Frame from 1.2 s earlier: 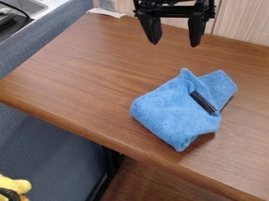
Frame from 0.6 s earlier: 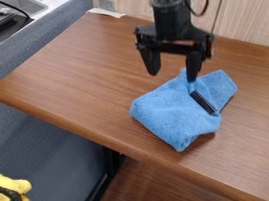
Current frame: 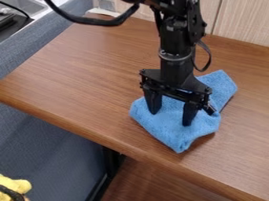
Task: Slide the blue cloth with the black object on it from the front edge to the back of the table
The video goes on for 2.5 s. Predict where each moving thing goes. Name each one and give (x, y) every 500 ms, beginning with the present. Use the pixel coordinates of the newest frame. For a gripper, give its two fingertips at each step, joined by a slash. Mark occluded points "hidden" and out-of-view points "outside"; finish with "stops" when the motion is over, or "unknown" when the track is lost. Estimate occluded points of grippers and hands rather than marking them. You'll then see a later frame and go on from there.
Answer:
blue cloth: (182, 109) (181, 102) (169, 72) (148, 51) (143, 48) (143, 47)
black stick-shaped object: (203, 102) (196, 94) (181, 64) (161, 42) (157, 39) (157, 39)
black robot gripper: (153, 114)/(186, 125) (151, 110)/(181, 119) (144, 81)/(172, 85) (126, 59)/(153, 59) (121, 41)/(150, 39) (120, 26)/(151, 23)

